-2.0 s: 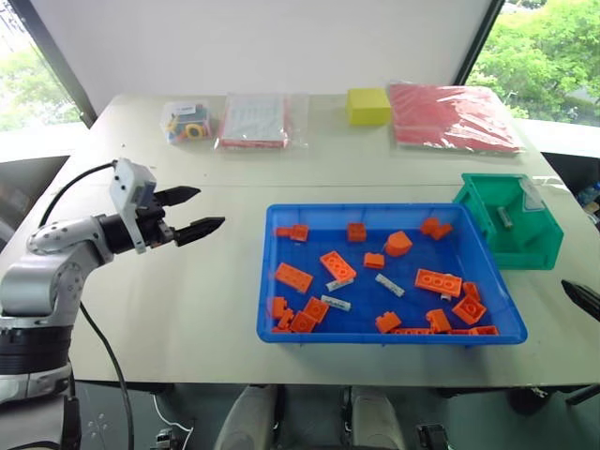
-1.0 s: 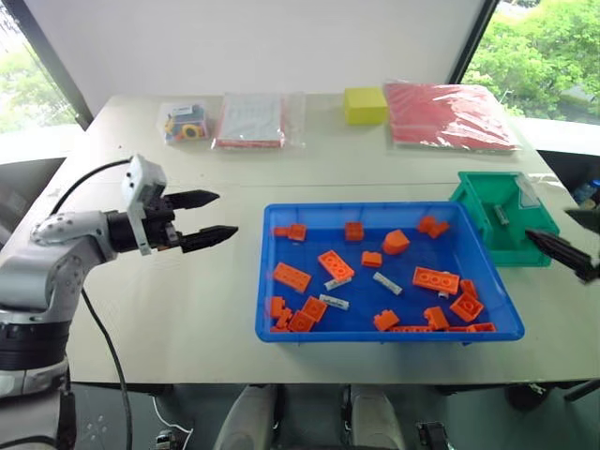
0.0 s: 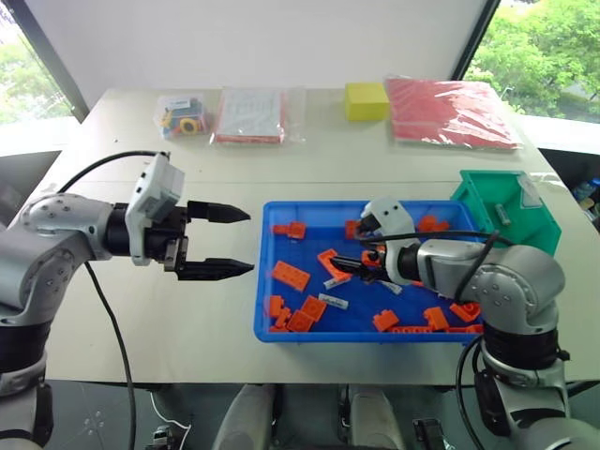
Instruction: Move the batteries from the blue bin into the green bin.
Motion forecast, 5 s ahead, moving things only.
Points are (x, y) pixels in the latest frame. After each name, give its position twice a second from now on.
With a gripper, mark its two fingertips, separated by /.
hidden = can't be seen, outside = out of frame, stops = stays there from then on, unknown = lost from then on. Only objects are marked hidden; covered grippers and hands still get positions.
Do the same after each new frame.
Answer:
white battery: (333, 301) (331, 300) (330, 299) (330, 296) (383, 272) (450, 245) (488, 229) (501, 232) (501, 232) (501, 232) hidden
white battery: (337, 281) (335, 280) (335, 280) (335, 280) (335, 268) (334, 263) (332, 260) (338, 261) (338, 261) (338, 261) (349, 242)
long orange brick: (335, 265) (333, 264) (333, 264) (332, 263) (333, 256) (334, 251) (333, 247) (339, 248) stops
square orange brick: (466, 307) (463, 305) hidden hidden hidden hidden (456, 300) (463, 304) stops
left gripper: (250, 217)/(255, 266) (257, 223)/(259, 273) (259, 228)/(258, 279) (260, 226)/(259, 278) (265, 223)/(264, 275) (272, 219)/(271, 271) (277, 214)/(276, 266) (275, 217)/(274, 268) (272, 213)/(272, 265) stops
right gripper: (329, 259)/(356, 234) (334, 269)/(359, 241) (330, 310)/(348, 278) (332, 301)/(338, 291) (392, 268)/(406, 255) (464, 229)/(489, 212) (487, 202)/(520, 187) (342, 280)/(355, 254) (332, 278)/(346, 257) (326, 277)/(341, 255) (347, 249)/(355, 239)

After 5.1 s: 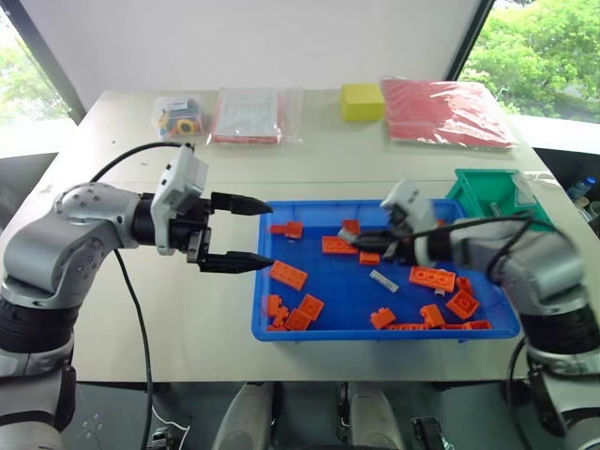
white battery: (351, 238) (486, 191) hidden hidden hidden hidden hidden hidden hidden hidden hidden
white battery: (384, 281) (379, 279) (379, 279) (384, 280) (383, 278) (405, 255) (508, 174) hidden hidden (489, 229) hidden
long orange brick: (432, 278) (427, 275) (427, 274) (432, 278) (432, 278) hidden (428, 276) (427, 275) (426, 275) (418, 272) (373, 248)
left gripper: (274, 211)/(275, 262) (277, 213)/(279, 264) (279, 214)/(280, 265) (278, 214)/(279, 265) (278, 213)/(280, 264) (279, 209)/(282, 260) (283, 204)/(285, 256) stops
right gripper: (351, 244)/(358, 235) (482, 198)/(495, 189) (464, 212)/(488, 195) (384, 274)/(404, 250) (369, 283)/(387, 263) (394, 257)/(401, 249) (486, 191)/(495, 182) (439, 241)/(453, 218) (402, 283)/(419, 250) (398, 289)/(409, 255) (355, 256)/(367, 235)

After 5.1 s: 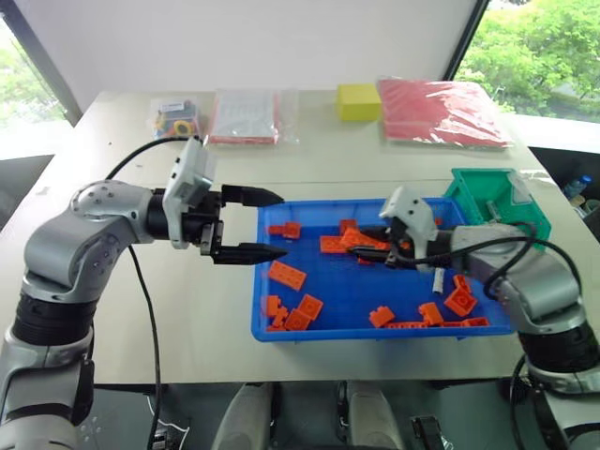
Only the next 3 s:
white battery: (439, 280) (440, 282) (439, 281) (432, 279) (429, 271) (457, 241) (485, 212)
long orange brick: (364, 243) (346, 274) (340, 282) (339, 282) stops
left gripper: (284, 200)/(288, 252) (283, 200)/(286, 251) (286, 199)/(288, 250) (291, 198)/(293, 248) (293, 198)/(295, 248) (295, 196)/(296, 245) (297, 193)/(298, 243)
right gripper: (347, 249)/(359, 231) (370, 261)/(392, 239) (402, 267)/(430, 247) (416, 278)/(437, 262) (423, 269)/(435, 260) (457, 225)/(476, 208) (490, 182)/(517, 157)

